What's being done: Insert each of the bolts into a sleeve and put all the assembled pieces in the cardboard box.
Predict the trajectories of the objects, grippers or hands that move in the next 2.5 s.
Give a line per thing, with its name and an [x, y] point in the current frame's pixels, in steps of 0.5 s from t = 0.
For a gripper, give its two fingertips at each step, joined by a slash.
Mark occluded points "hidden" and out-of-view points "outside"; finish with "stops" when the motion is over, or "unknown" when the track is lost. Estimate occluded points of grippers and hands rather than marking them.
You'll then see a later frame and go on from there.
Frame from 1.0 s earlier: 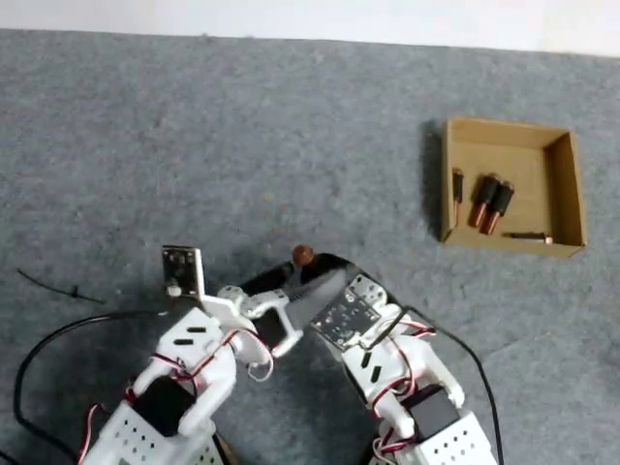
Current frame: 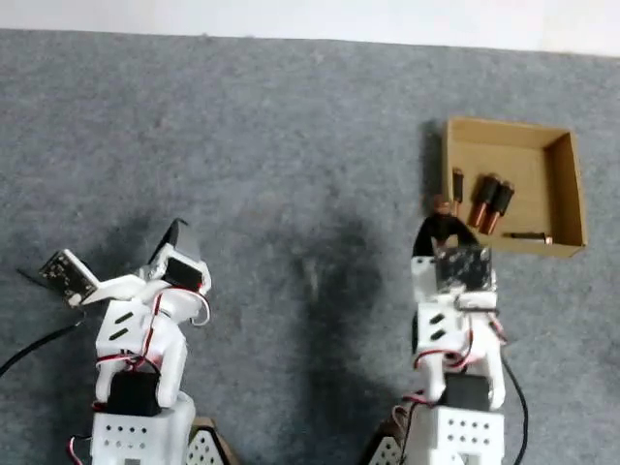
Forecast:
copper bolt in black sleeve: [442, 210] [500, 160] [534, 201] stops
right gripper: [432, 217]/[450, 217] [492, 169]/[510, 170] [535, 188]/[567, 201] [531, 174]/[567, 190] [470, 206]/[511, 219] [445, 243]/[488, 257]

